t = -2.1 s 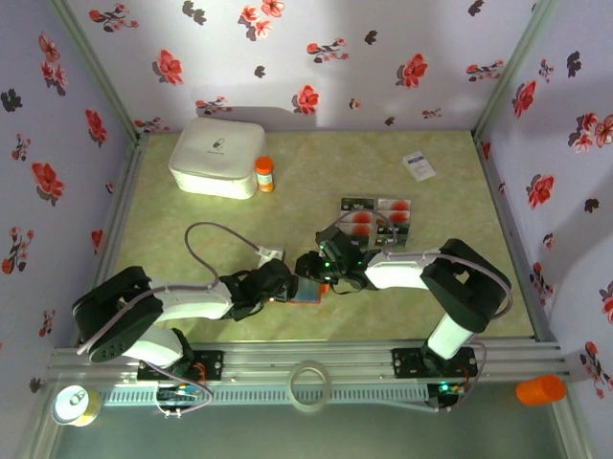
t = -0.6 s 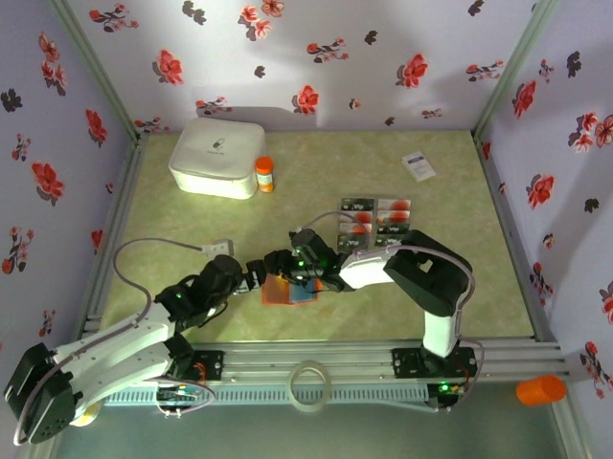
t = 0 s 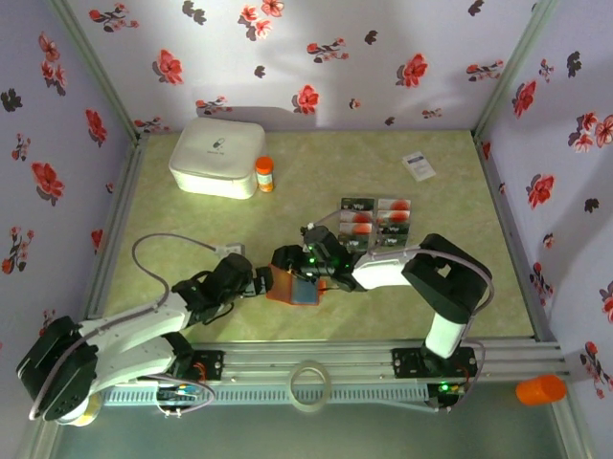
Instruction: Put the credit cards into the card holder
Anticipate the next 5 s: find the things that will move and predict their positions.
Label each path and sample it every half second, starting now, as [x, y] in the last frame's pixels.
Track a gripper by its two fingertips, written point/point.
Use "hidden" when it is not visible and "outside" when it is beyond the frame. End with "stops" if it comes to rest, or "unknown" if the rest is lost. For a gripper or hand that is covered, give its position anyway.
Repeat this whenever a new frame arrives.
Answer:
robot's right gripper: [272, 261]/[284, 266] [280, 254]/[291, 261] [321, 226]/[339, 225] [336, 253]/[351, 248] [327, 254]/[341, 251] [312, 229]/[325, 226] [343, 226]/[356, 222] [379, 229]/[396, 226] [383, 232]/[400, 229] [380, 237]/[396, 235] [378, 239]/[393, 238]

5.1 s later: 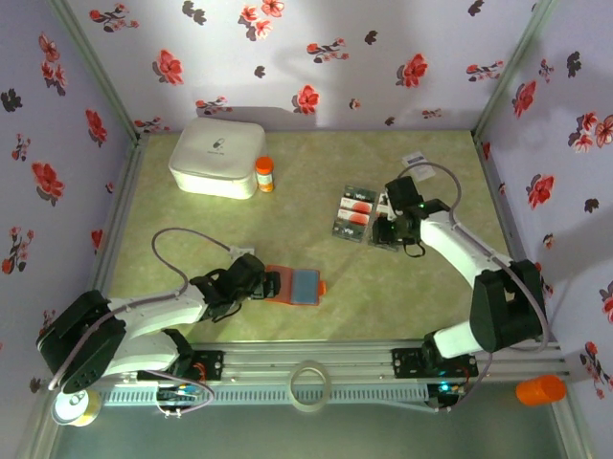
clear stand with cards: [372, 218] [372, 218] [372, 218] [371, 219] [366, 223] [362, 225] stops
black credit card: [385, 240] [385, 240] [385, 240] [383, 242] [375, 248] [370, 251] [365, 253] stops
robot's right gripper: [380, 236]/[396, 236] [424, 191]/[435, 198] [421, 195]/[422, 195] [401, 194]/[401, 194] [388, 211]/[389, 212] [402, 194]/[408, 201] [362, 238]/[375, 239] [362, 246]/[373, 243] [364, 249]/[373, 246] [367, 247]/[369, 246] [359, 250]/[365, 247]

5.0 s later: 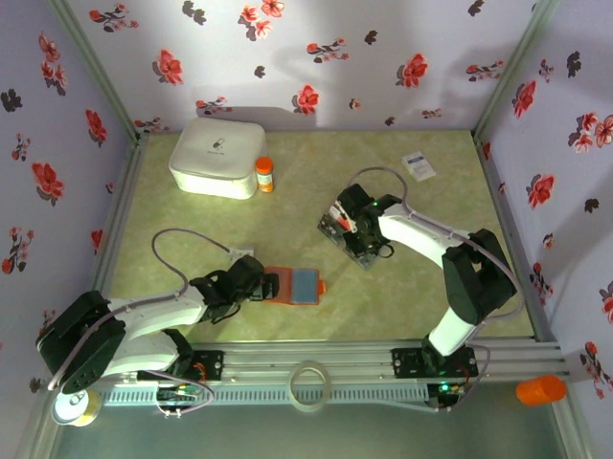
black credit card: [361, 254] [361, 254] [361, 254] [361, 254] [361, 254] [349, 246] [334, 244] [306, 265] [299, 272] [293, 275] [292, 278]
robot's right gripper: [359, 250]/[365, 247] [356, 251]/[364, 248] [356, 247]/[362, 245] [356, 247]/[362, 244] [357, 247]/[361, 246] [355, 246]/[356, 246] [335, 237]/[335, 237] [313, 260]/[314, 260] [305, 269]/[306, 269] [299, 272]/[299, 272] [297, 275]/[297, 275]

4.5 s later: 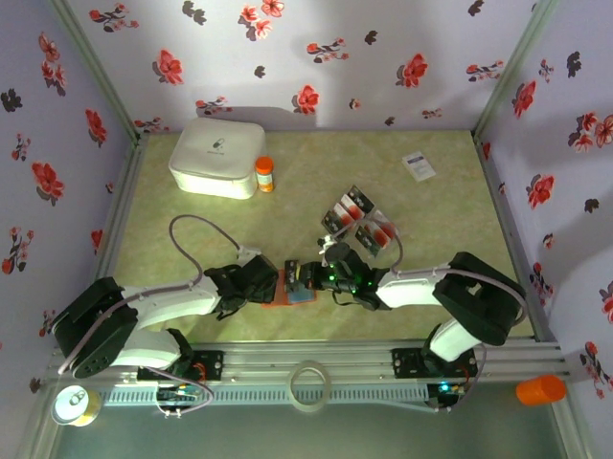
black credit card: [293, 275] [292, 278] [292, 281] [291, 284] [290, 285] [290, 287] [289, 287] [287, 288] [283, 289] [277, 290] [275, 290]
robot's left gripper: [233, 279]/[267, 284] [233, 278]/[267, 283] [233, 278]/[267, 283] [232, 277]/[266, 281] [231, 281]/[265, 285] [232, 281]/[266, 284] [229, 280]/[263, 283] [222, 284]/[256, 284] stops
robot's right gripper: [299, 272]/[299, 272] [296, 275]/[297, 275] [298, 279]/[298, 279] [298, 280]/[298, 280] [300, 282]/[300, 282] [298, 284]/[299, 284] [292, 284]/[295, 284] [293, 282]/[302, 281] [294, 285]/[297, 285] [284, 288]/[286, 288] [287, 282]/[289, 282]

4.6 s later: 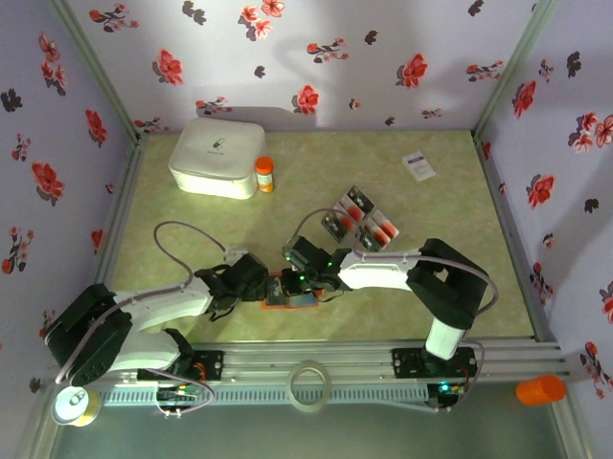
robot's left gripper: [224, 283]/[258, 283] [221, 284]/[255, 283] [223, 283]/[257, 282] [223, 283]/[257, 282] [225, 275]/[259, 274] [243, 268]/[277, 267] [253, 277]/[286, 278] [253, 281]/[286, 282] stops
robot's right gripper: [285, 287]/[287, 286] [288, 283]/[289, 283] [287, 285]/[288, 285] [285, 286]/[285, 286] [296, 264]/[297, 264] [306, 267]/[307, 267] [306, 276]/[306, 276] [299, 275]/[300, 275] [298, 275]/[298, 275] [298, 275]/[300, 275] [296, 272]/[303, 273]

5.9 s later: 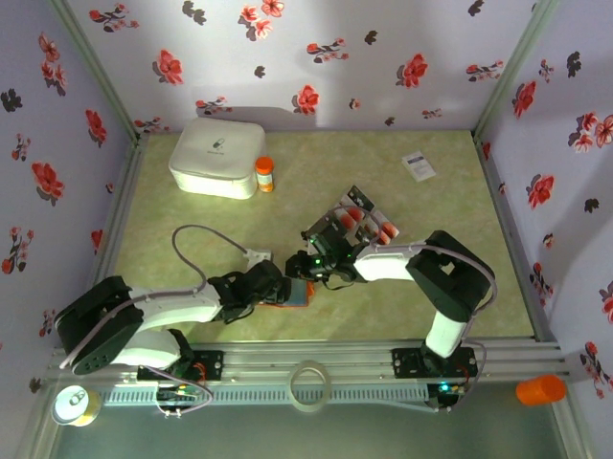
robot's right gripper: [287, 272]/[293, 273] [300, 274]/[302, 275] [299, 277]/[300, 277] [291, 279]/[292, 279] [288, 277]/[298, 277] [292, 274]/[296, 275] [301, 276]/[302, 276] [293, 277]/[293, 277] [289, 277]/[295, 277] [284, 270]/[295, 272] [284, 272]/[296, 274]

